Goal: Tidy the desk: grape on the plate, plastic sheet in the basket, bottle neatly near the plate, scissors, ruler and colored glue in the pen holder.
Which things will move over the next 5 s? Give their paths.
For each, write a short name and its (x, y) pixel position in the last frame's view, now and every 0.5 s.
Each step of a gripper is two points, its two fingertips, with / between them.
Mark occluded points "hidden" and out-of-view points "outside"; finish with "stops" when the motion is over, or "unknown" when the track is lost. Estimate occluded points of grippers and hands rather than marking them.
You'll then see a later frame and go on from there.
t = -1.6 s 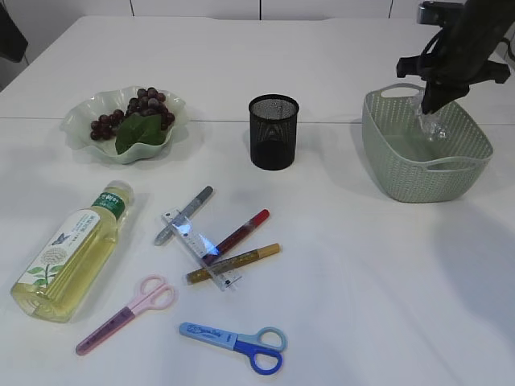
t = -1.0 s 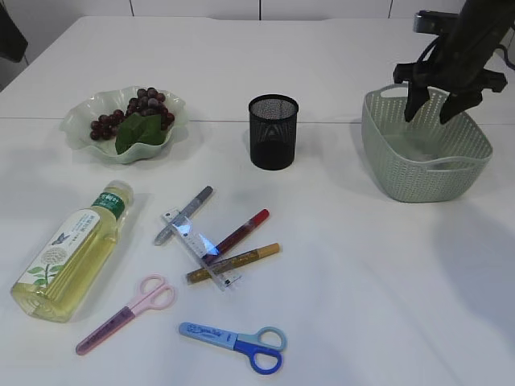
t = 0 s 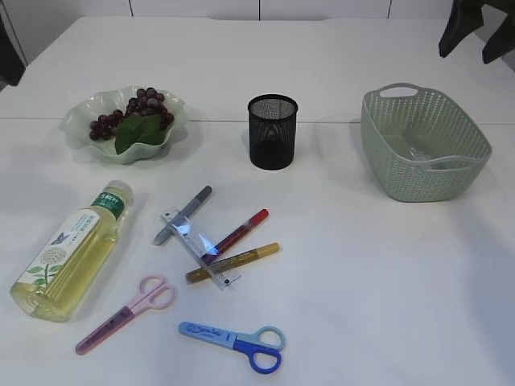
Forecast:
bottle of yellow tea: (72, 253) (72, 253) (72, 253) (72, 253) (72, 253) (72, 253) (70, 254) (65, 258) (35, 243) (10, 176) (26, 114)
robot's left gripper: outside/(18, 77) (22, 158)/(73, 161) (50, 212)/(96, 216) (65, 216)/(108, 219) (68, 225)/(111, 229) (72, 235)/(114, 239) (78, 236)/(109, 238) (73, 238)/(104, 241) (41, 225)/(75, 228) outside/(19, 141) (9, 97)/(43, 97)
robot's right gripper: (444, 51)/(483, 57) (480, 97)/outside (487, 95)/outside (487, 95)/outside (487, 96)/outside (487, 95)/outside (487, 95)/outside (492, 97)/outside (496, 98)/outside stops

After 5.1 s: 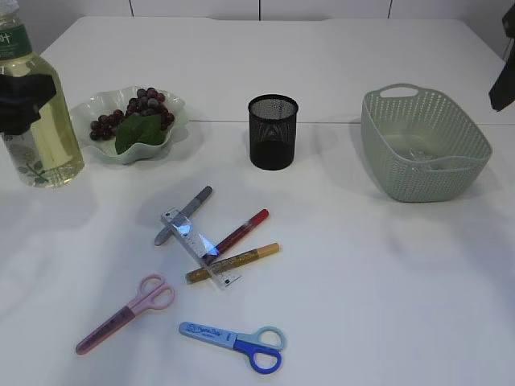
bottle of yellow tea: (34, 101) (58, 118) (81, 134) (88, 139) (94, 142) stops
robot's left gripper: (15, 82)/(48, 81) (41, 102)/(70, 99) (74, 122)/(100, 119) (85, 132)/(111, 131) (88, 132)/(118, 132) (73, 102)/(113, 103) (62, 67)/(103, 70) (11, 46)/(58, 49) outside/(41, 161) outside/(30, 217) outside/(28, 280)

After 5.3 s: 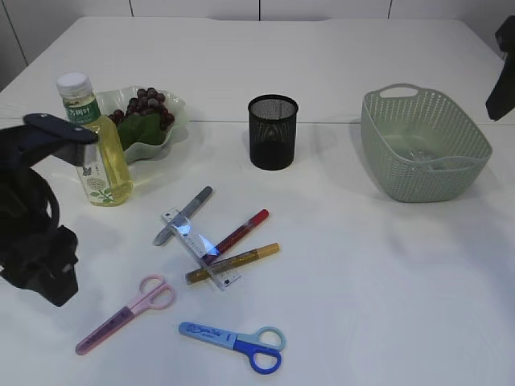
robot's left gripper: (31, 272)/(61, 294) (72, 280)/(97, 304) (83, 298)/(108, 320) (81, 300)/(105, 322) (89, 297)/(112, 318) (98, 294)/(121, 316) (103, 299)/(126, 320) (113, 288)/(134, 308) (112, 298)/(133, 318) (113, 305)/(133, 325) (115, 305)/(135, 324)

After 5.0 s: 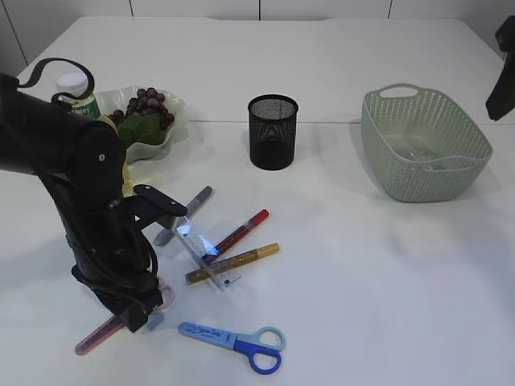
pink scissors: (129, 313) (129, 313) (129, 313) (129, 313) (129, 313) (129, 313) (129, 313) (130, 314) (131, 314) (130, 318) (128, 325)
robot's left gripper: (115, 305)/(135, 324) (116, 305)/(137, 324) (117, 305)/(137, 325) (117, 305)/(137, 324) (117, 306)/(137, 325) (117, 307)/(137, 326) (119, 310)/(138, 328) (122, 313)/(135, 325) (124, 315)/(133, 324) (125, 314)/(134, 323) (120, 325)/(130, 333)

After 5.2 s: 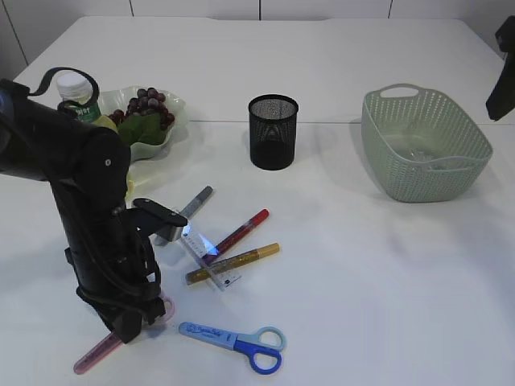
pink scissors: (127, 327) (130, 323) (133, 319) (136, 316) (137, 317) (138, 317) (138, 318) stops
robot's left gripper: (119, 327)/(129, 335) (118, 323)/(128, 331) (121, 321)/(131, 329) (127, 314)/(137, 322) (130, 311)/(142, 320) (130, 310)/(144, 320) (133, 310)/(148, 318) (134, 312)/(149, 320) (134, 315)/(148, 323) (136, 315)/(147, 321) (132, 320)/(143, 326)

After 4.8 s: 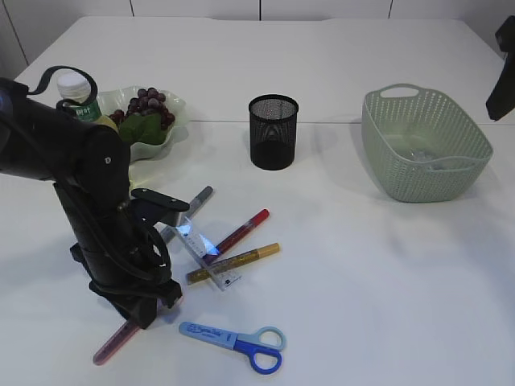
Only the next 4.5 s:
robot's left gripper: (135, 316)/(146, 322) (129, 324)/(140, 330) (130, 313)/(141, 319) (126, 325)/(140, 331) (135, 313)/(150, 320) (134, 316)/(150, 323) (131, 316)/(147, 324) (130, 319)/(146, 327) (130, 320)/(146, 328) (128, 323)/(144, 331)

